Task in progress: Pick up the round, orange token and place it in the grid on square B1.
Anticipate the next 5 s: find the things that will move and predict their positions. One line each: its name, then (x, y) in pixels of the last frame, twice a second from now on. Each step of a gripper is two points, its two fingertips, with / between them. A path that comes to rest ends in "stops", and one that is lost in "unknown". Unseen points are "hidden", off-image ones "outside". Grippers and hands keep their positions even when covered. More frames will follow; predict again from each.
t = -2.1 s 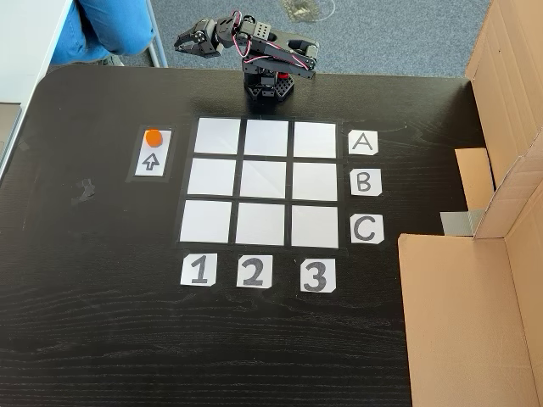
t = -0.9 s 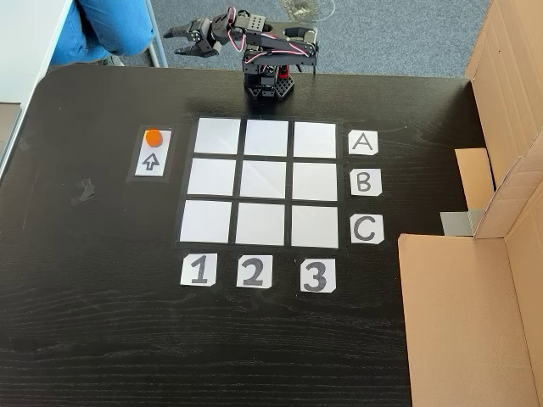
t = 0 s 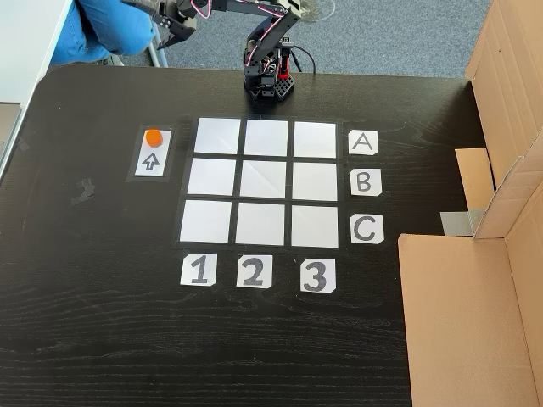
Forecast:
round orange token: (154, 137) (154, 137) (154, 137) (154, 137) (154, 137) (154, 137) (154, 137) (154, 129) (144, 105) (159, 115) (182, 133)
gripper: (159, 45)/(161, 9) (159, 77)/(148, 40) (164, 93)/(145, 57) (166, 107)/(144, 73) (167, 121)/(143, 87) (167, 126)/(142, 93) (164, 133)/(147, 113) (163, 131)/(157, 126) (149, 102)/(143, 96) (166, 117)/(158, 113) (185, 136)/(175, 133)

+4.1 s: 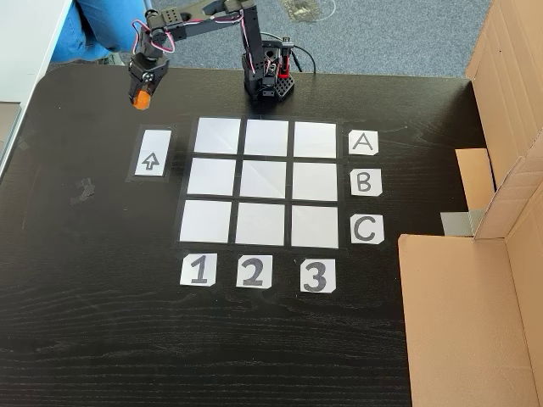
round orange token: (142, 100) (164, 118) (186, 137) (201, 150) (204, 157) (207, 165) (206, 170) stops
gripper: (151, 101)/(144, 95) (171, 122)/(162, 119) (189, 138)/(179, 136) (215, 146)/(205, 145) (219, 151)/(209, 150) (214, 160)/(204, 159) (215, 161)/(195, 159) (209, 155)/(162, 148) (191, 125)/(130, 99) (142, 27)/outside (150, 7)/outside

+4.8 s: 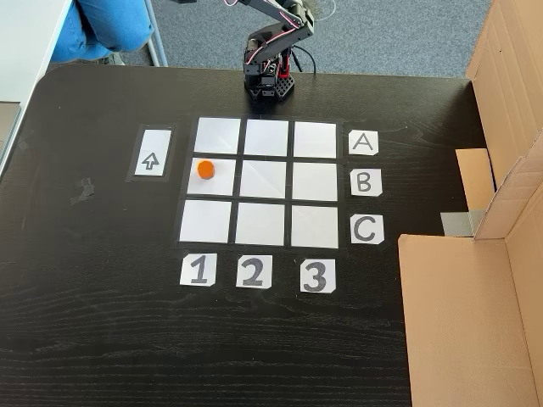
gripper: outside (169, 33)/(169, 33) (177, 53)/(177, 53) stops

